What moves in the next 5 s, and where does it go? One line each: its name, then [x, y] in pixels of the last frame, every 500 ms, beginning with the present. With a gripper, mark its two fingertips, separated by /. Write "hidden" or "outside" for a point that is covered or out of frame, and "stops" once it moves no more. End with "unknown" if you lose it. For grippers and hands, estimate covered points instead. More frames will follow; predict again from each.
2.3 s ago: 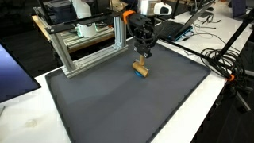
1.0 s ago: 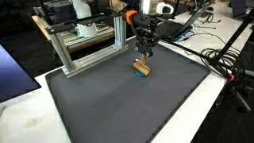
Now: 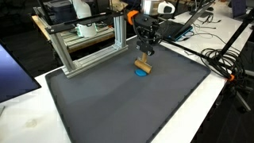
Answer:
wooden roller: [143, 64] [144, 59] [145, 54] [147, 51] [148, 46] [146, 41] [148, 39] [150, 43] [147, 51] [144, 59] [142, 62]
gripper: [149, 51]/[143, 48] [149, 40]/[142, 37] [146, 36]/[142, 32] [148, 32]/[148, 28] [150, 25]/[154, 22] [146, 19]/[153, 18] [149, 18]/[158, 17] [150, 17]/[159, 17] [143, 33]/[152, 33] [141, 43]/[149, 43] [140, 47]/[148, 47]

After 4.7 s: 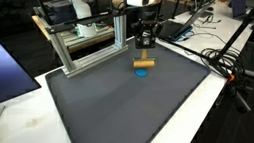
wooden roller: [144, 61] [142, 64] [140, 66] [141, 66] [141, 67] [141, 67] [141, 68] [141, 69] stops
gripper: [141, 45]/[149, 45] [139, 49]/[147, 49] [138, 51]/[146, 51] [139, 51]/[147, 52] [139, 52]/[147, 53] [139, 53]/[148, 53] [139, 53]/[148, 54] [139, 54]/[148, 55] stops

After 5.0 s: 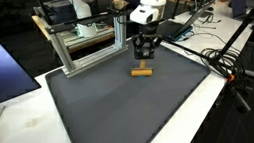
wooden roller: [142, 70] [142, 68] [140, 62] [140, 61] [143, 60] [141, 67] [144, 69] [145, 69] [145, 68] [143, 68] [142, 67]
gripper: [140, 56]/[148, 55] [140, 54]/[148, 53] [139, 51]/[146, 50] [139, 50]/[147, 49] [142, 45]/[149, 44] [140, 53]/[146, 51] [145, 54]/[150, 51] [146, 55]/[150, 51] [146, 55]/[149, 51] [145, 55]/[149, 51] [143, 54]/[146, 50]

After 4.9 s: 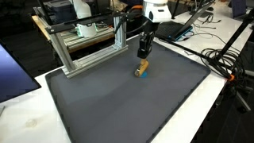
wooden roller: [142, 68] [141, 67] [140, 67] [140, 67] [141, 67] [143, 68] [145, 69] [146, 69] [147, 70] [148, 70] [146, 69]
gripper: [143, 54]/[147, 50] [142, 54]/[145, 50] [141, 54]/[145, 50] [142, 54]/[146, 50] [143, 54]/[147, 50] [144, 55]/[149, 51] [146, 55]/[150, 52] [147, 55]/[151, 52] [148, 56]/[152, 52] [150, 57]/[154, 53] [148, 55]/[152, 51]

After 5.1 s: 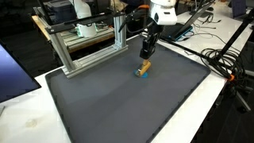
wooden roller: [144, 68] [136, 65] [134, 64] [135, 56] [138, 54] [142, 56] [146, 58] [145, 62] [142, 66] [141, 68] [142, 68]
gripper: [146, 55]/[150, 51] [140, 53]/[144, 50] [138, 53]/[142, 49] [135, 43]/[142, 41] [133, 30]/[143, 30] [142, 27]/[151, 29] [144, 39]/[152, 41] [143, 41]/[151, 44] [140, 49]/[147, 52] [139, 53]/[146, 56] [140, 52]/[147, 55]

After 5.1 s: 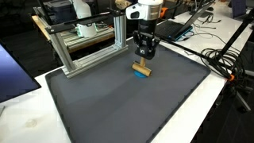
wooden roller: [142, 68] [143, 67] [143, 66] [142, 67] [141, 68] [140, 69] [139, 71] [133, 75] [132, 64] [131, 49] [131, 40]
gripper: [140, 52]/[147, 55] [141, 52]/[148, 55] [142, 51]/[149, 54] [141, 52]/[148, 55] [139, 53]/[146, 56] [139, 54]/[145, 57] [137, 54]/[144, 58] [133, 58]/[139, 62] [126, 59]/[133, 63] [124, 36]/[134, 37] [124, 12]/[133, 12]

